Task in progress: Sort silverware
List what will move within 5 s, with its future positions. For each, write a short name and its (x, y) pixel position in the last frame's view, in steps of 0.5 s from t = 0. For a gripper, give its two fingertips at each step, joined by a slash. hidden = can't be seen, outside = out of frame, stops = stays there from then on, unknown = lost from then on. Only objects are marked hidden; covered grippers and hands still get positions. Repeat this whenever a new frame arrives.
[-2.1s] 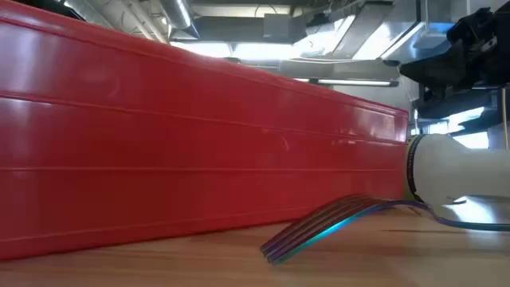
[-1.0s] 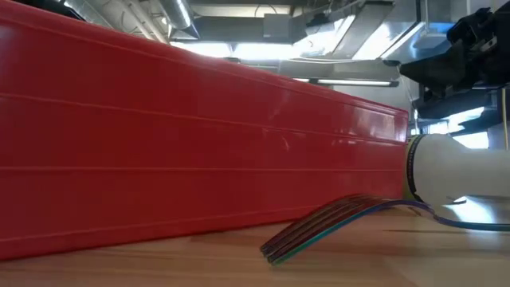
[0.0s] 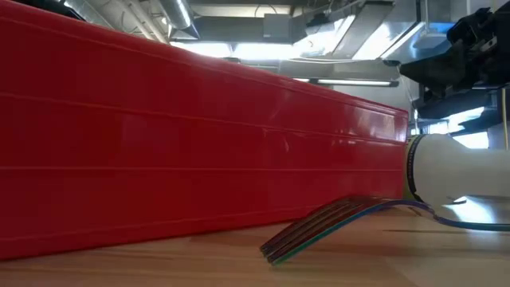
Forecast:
red plastic bin: (195, 140) (195, 140) (195, 140) (195, 140) (195, 140) (195, 140) (195, 140) (195, 140) (197, 139) (203, 138) (208, 134)
right gripper: (399, 68)/(400, 71) (399, 66)/(400, 69) (395, 39)/(396, 42) (368, 27)/(369, 30) (316, 9)/(318, 13) (258, 18)/(260, 22) (251, 49)/(244, 62) (274, 65)/(253, 90) (296, 72)/(267, 101) (316, 81)/(294, 101) (328, 84)/(315, 96)

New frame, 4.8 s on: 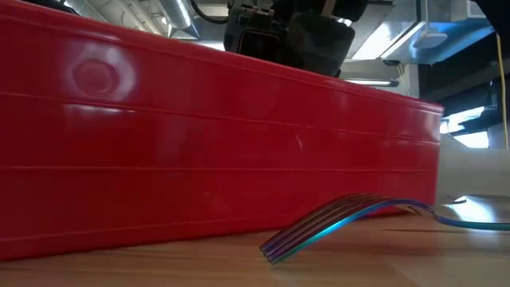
red plastic bin: (207, 138) (209, 129) (199, 97) (239, 44) (259, 61) (281, 113) (284, 137) (283, 151) (282, 158) stops
right gripper: (328, 86)/(311, 101) (329, 81)/(320, 89) (323, 53)/(317, 63) (315, 10)/(312, 17) (295, 46)/(297, 46) (301, 109)/(304, 107) (302, 136)/(305, 134) (302, 151)/(305, 149) (301, 158)/(304, 156) (301, 160)/(304, 157) (296, 145)/(298, 142)

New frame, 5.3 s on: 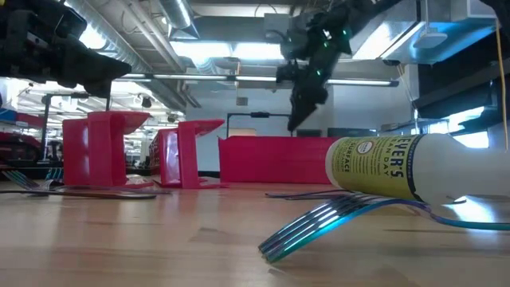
red plastic bin: (183, 155) (183, 155) (182, 155) (180, 155) (180, 155) (180, 155) (177, 153) (164, 142) (173, 119) (200, 81) (236, 32)
right gripper: (289, 131)/(292, 127) (253, 101)/(257, 118) (226, 91)/(237, 121) (206, 95)/(228, 133) (185, 108)/(207, 147) (180, 118)/(196, 148) (182, 122)/(190, 138) (176, 114)/(179, 119) (184, 94)/(187, 98) (212, 60)/(216, 63) (267, 12)/(270, 17)

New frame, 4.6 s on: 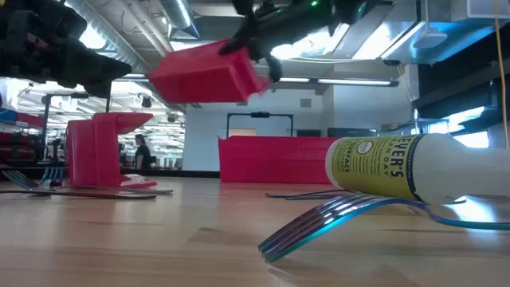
red plastic bin: (206, 73) (244, 22) (273, 24) (285, 73) (298, 123) (295, 146) (284, 151) (284, 155) stops
right gripper: (218, 53)/(222, 56) (280, 2)/(282, 7) (323, 14)/(324, 18) (335, 64)/(336, 68) (347, 115)/(348, 118) (349, 137)/(350, 140) (344, 141)/(345, 144) (345, 144)/(346, 146) (347, 146)/(344, 147) (340, 139)/(338, 140) (328, 125)/(328, 127)

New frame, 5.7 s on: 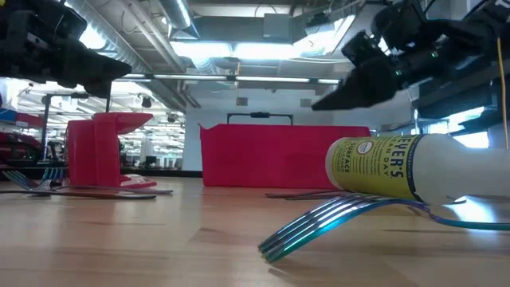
right gripper: (312, 107)/(314, 109) (306, 102)/(309, 104) (304, 96)/(306, 98) (303, 92)/(305, 95) (299, 81)/(302, 84) (288, 48)/(290, 51) (260, 30)/(261, 36) (252, 27)/(252, 33) (253, 31)/(253, 37) (254, 38)/(254, 44) (255, 44)/(254, 49)

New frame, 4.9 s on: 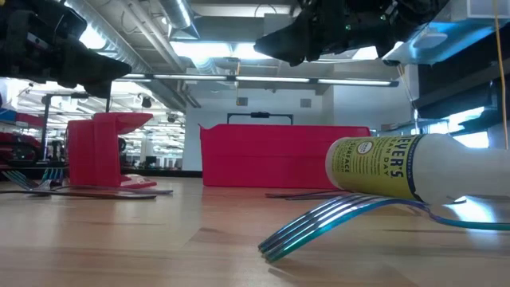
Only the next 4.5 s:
left gripper: (131, 67)/(129, 71) (131, 67)/(129, 71) (131, 67)/(129, 71) (131, 67)/(129, 71) (131, 67)/(129, 71) (131, 67)/(129, 71) (131, 67)/(129, 71) (132, 63)/(130, 68) (133, 56)/(131, 61) (124, 45)/(123, 50)
right gripper: (255, 44)/(254, 49) (255, 44)/(254, 49) (255, 44)/(254, 49) (255, 44)/(254, 49) (255, 44)/(254, 49) (255, 44)/(254, 49) (255, 44)/(254, 49) (231, 34)/(232, 45) (188, 31)/(196, 51) (147, 51)/(171, 81)

